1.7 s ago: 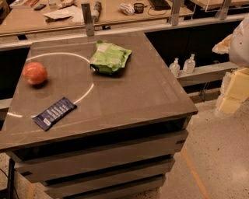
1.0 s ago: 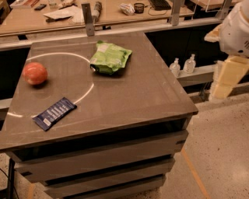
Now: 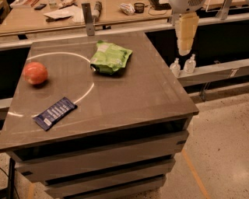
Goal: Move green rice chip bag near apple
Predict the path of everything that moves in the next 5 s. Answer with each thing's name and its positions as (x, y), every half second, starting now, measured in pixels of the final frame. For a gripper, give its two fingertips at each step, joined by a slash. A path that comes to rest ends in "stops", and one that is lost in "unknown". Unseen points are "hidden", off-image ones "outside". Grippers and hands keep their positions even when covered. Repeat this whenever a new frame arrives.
green rice chip bag: (110, 58) (110, 58) (110, 58) (110, 58) (110, 58) (110, 58) (110, 58) (108, 58) (104, 58) (101, 58) (100, 58)
robot gripper: (160, 1)/(183, 54) (158, 4)/(183, 56) (145, 11)/(175, 61) (127, 21)/(164, 65) (113, 28)/(153, 66) (100, 31)/(141, 65) (88, 36)/(129, 66) (86, 52)/(120, 70) (90, 60)/(111, 70) (95, 60)/(104, 67) (96, 59)/(101, 61)

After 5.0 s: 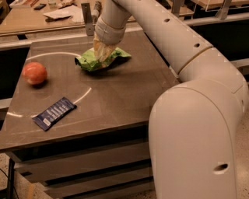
green rice chip bag: (100, 58) (99, 58) (96, 62) (91, 67) (82, 73) (75, 74) (69, 76) (64, 78) (61, 80) stops
robot gripper: (96, 59)/(101, 61) (96, 59)/(100, 62) (93, 64)/(97, 66) (88, 69)/(92, 72) (80, 75)/(85, 77) (73, 76)/(78, 79) (67, 77)/(72, 80) (63, 79)/(68, 83) (60, 82)/(65, 86) (60, 83)/(65, 86) (46, 75)/(79, 89)

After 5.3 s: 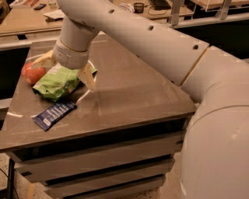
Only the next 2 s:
robot gripper: (32, 67)/(93, 91) (34, 65)/(95, 91) (40, 61)/(100, 91) (58, 54)/(109, 93) (76, 46)/(118, 95)

